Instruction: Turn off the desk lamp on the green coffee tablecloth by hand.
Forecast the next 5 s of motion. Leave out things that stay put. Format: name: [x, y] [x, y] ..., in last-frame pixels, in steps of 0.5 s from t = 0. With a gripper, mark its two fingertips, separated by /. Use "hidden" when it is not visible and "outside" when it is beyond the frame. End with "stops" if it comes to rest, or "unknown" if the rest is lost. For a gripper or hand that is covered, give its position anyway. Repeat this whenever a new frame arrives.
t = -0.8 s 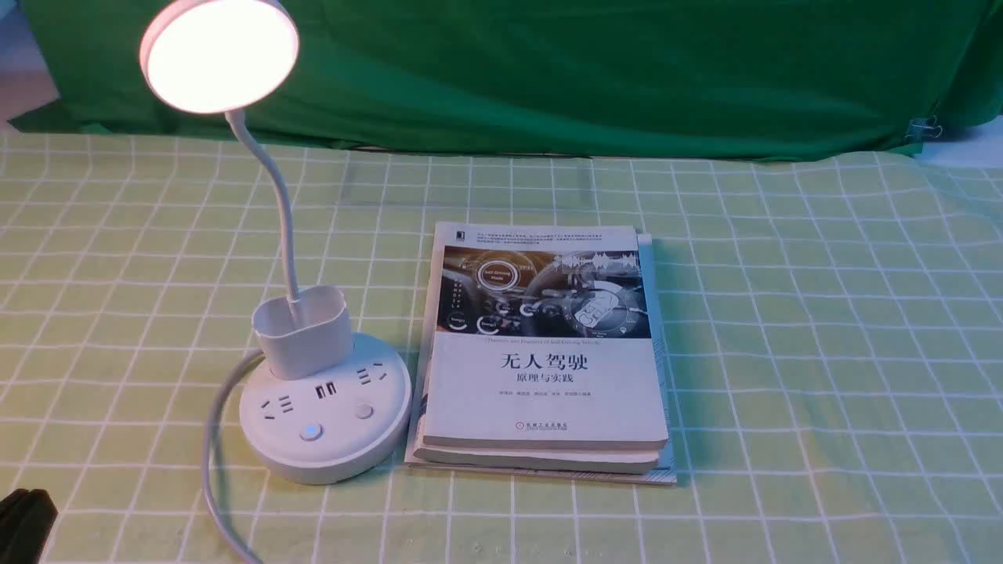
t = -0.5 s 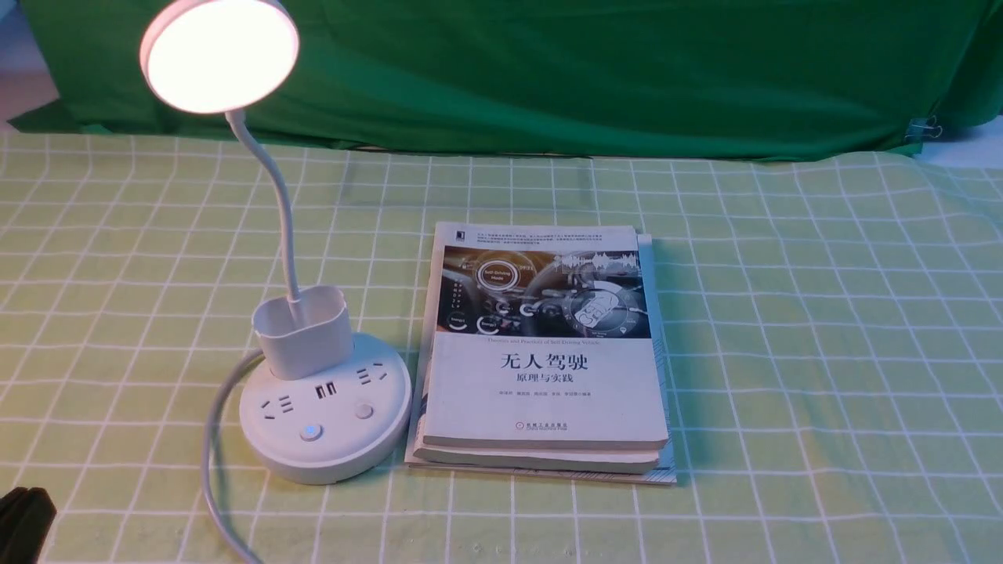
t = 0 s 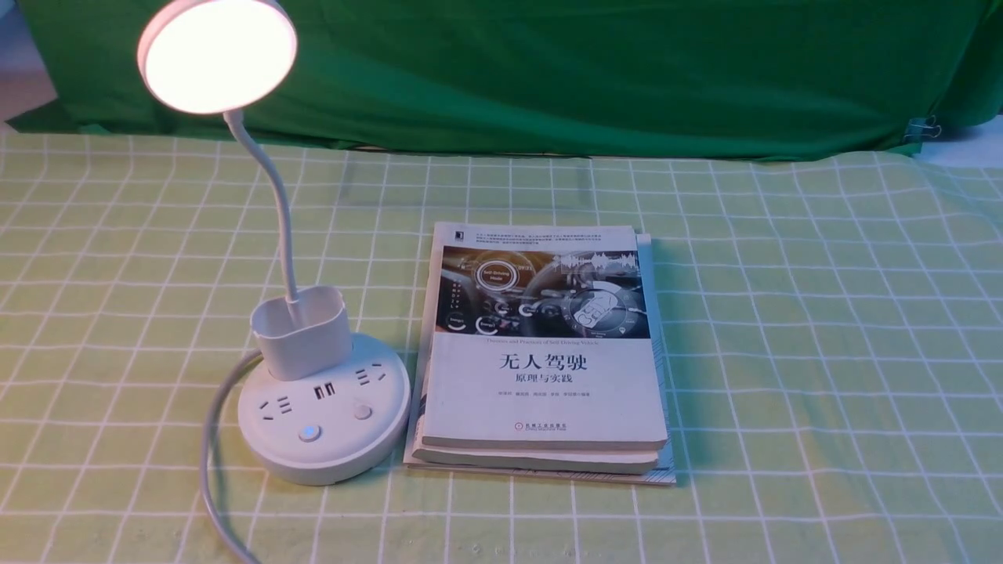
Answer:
robot's left gripper: outside [116, 418]/[119, 418] [319, 471]/[321, 472] [359, 397]/[361, 398] [375, 404]/[377, 405] [368, 384]/[370, 385] [367, 420]/[369, 421] [366, 393]/[368, 394] [365, 421]/[367, 422] [363, 392]/[366, 393] [367, 417]/[369, 418]

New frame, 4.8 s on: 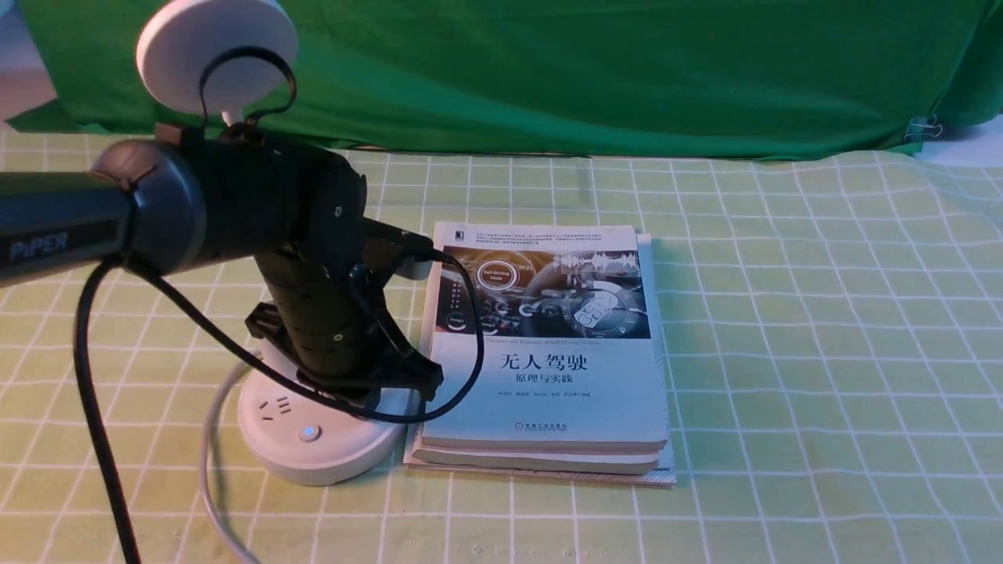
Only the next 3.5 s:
robot's left gripper: [367, 419]/[369, 420] [353, 379]/[355, 380] [256, 398]/[259, 399] [209, 448]/[212, 450] [81, 415]/[81, 415] [19, 513]/[19, 513] stops

